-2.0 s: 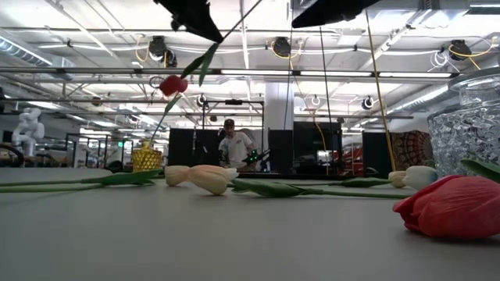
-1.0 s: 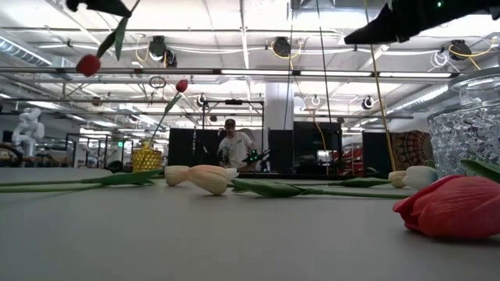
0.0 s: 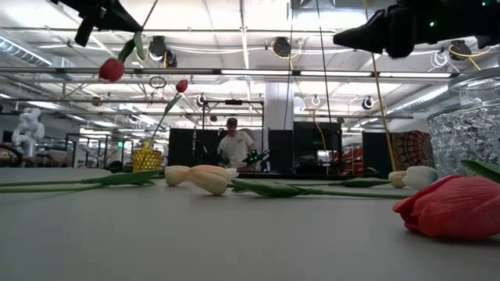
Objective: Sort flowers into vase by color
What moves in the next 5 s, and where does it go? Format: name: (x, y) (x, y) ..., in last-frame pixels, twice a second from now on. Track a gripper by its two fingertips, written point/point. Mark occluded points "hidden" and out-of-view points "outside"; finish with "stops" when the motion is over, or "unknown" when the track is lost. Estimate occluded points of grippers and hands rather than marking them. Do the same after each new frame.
red tulip with green stem: (126, 52) (133, 44) (128, 24) (143, 14) (162, 10) (178, 12) (186, 9) (190, 9) (192, 9) (193, 10) (224, 22)
robot's left gripper: (144, 33)/(144, 33) (157, 36)/(157, 35) (164, 34)/(164, 33) (169, 31)/(169, 31) (175, 23)/(175, 23) (190, 19)/(190, 19) (198, 13)/(198, 13) (198, 13)/(198, 13) (198, 14)/(198, 13) (197, 7)/outside (165, 10)/outside
robot's right gripper: (332, 41)/(332, 39) (296, 39)/(297, 30) (241, 38)/(242, 23) (201, 27)/(203, 10) (179, 15)/outside (177, 3)/outside (183, 20)/(185, 3) (184, 10)/(184, 9) (184, 9)/(184, 9) (188, 18)/(188, 18) outside

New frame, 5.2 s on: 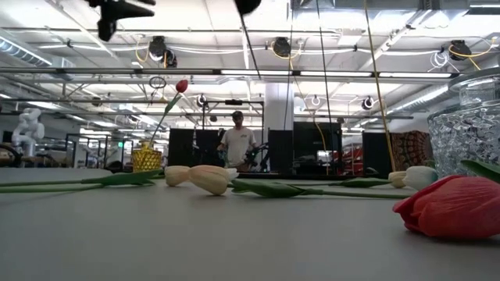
red tulip with green stem: (245, 30) (229, 31) (217, 32) (218, 34) (219, 37) (219, 36) (218, 35) (217, 34) (216, 34) (209, 35) (172, 29)
robot's left gripper: (153, 16)/(154, 6) (151, 26)/(153, 19) (175, 1)/outside outside outside outside outside outside outside (214, 12)/(214, 12) (175, 12)/(175, 12)
robot's right gripper: outside outside (216, 5)/(216, 5) (215, 12)/(215, 12) (215, 13)/(215, 13) (214, 11)/(214, 11) (213, 8)/(213, 8) (213, 8)/(213, 8) (213, 7)/(213, 10) (213, 15)/(215, 25) (231, 14)/(231, 22)

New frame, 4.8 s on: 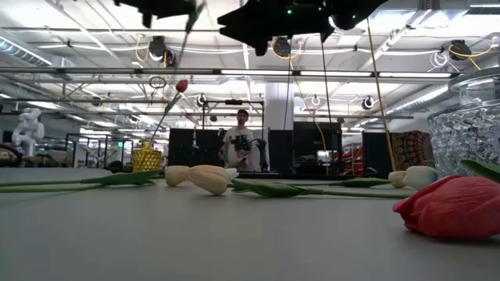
red tulip with green stem: (188, 30) (148, 28) (129, 32) (125, 39) (131, 42) (138, 48) (145, 55) (150, 64) (153, 73) (154, 76) (154, 80)
robot's left gripper: (193, 10)/(193, 10) (153, 8)/(153, 8) (134, 15)/(134, 15) (131, 21)/(131, 21) (136, 33)/(136, 33) (150, 49)/(150, 49) (150, 49)/(150, 49) (154, 59)/(154, 59) (157, 65)/(157, 64) (158, 74)/(159, 74) (158, 75)/(159, 75)
robot's right gripper: (220, 19)/(221, 28) outside/(257, 5) outside/(327, 4) (369, 18)/(365, 27) (365, 35)/(360, 44) (365, 34)/(360, 43) (365, 34)/(360, 44) (365, 34)/(360, 44) (365, 35)/(360, 45) (366, 40)/(361, 49) (366, 40)/(361, 49)

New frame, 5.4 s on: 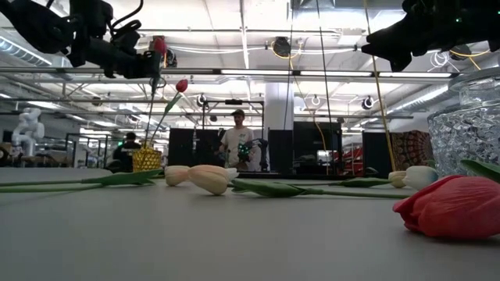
red tulip with green stem: (155, 83) (155, 85) (159, 97) (163, 104) (166, 107) stops
robot's left gripper: (159, 75)/(159, 75) (158, 76)/(163, 75) (156, 85)/(161, 85) (142, 83)/(148, 83) (155, 74)/(158, 71) (164, 62)/(164, 56) (166, 58)/(165, 52) (170, 70)/(169, 64) (171, 76)/(170, 70) stops
robot's right gripper: (366, 40)/(361, 49) (366, 40)/(361, 49) (366, 40)/(361, 49) (366, 40)/(361, 49) (366, 43)/(362, 53) (378, 20)/(368, 34) outside/(375, 18) outside outside outside outside

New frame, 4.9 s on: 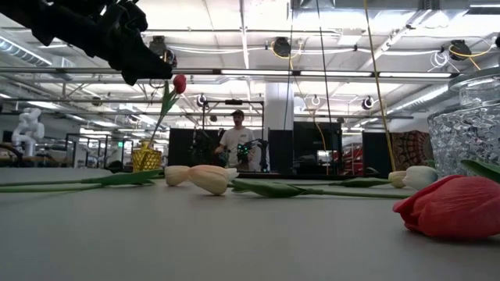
red tulip with green stem: (456, 205) (456, 205) (456, 205) (456, 205) (456, 205) (456, 205) (456, 205) (456, 204) (455, 203) (450, 202) (440, 199)
clear cut-glass vase: (471, 137) (471, 137) (471, 137) (471, 137) (471, 137) (471, 137) (471, 137) (471, 137) (471, 137) (467, 140) (455, 148)

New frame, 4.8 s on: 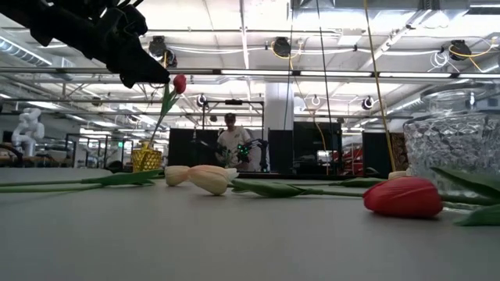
red tulip with green stem: (437, 198) (444, 199) (434, 121) (424, 43) (424, 28) (427, 30) (430, 31) (365, 31) (300, 31) (262, 36) (246, 35)
robot's left gripper: (169, 80)/(168, 75) (169, 80)/(168, 75) (169, 80)/(168, 75) (169, 80)/(168, 75) (169, 80)/(168, 75) (169, 80)/(168, 75) (176, 67)/(175, 61) (184, 12)/(182, 4) (184, 6)/outside (184, 14)/(185, 9) (200, 30)/(201, 25)
robot's right gripper: outside outside outside outside outside outside outside outside outside (262, 44)/(262, 44) (241, 40)/(241, 40)

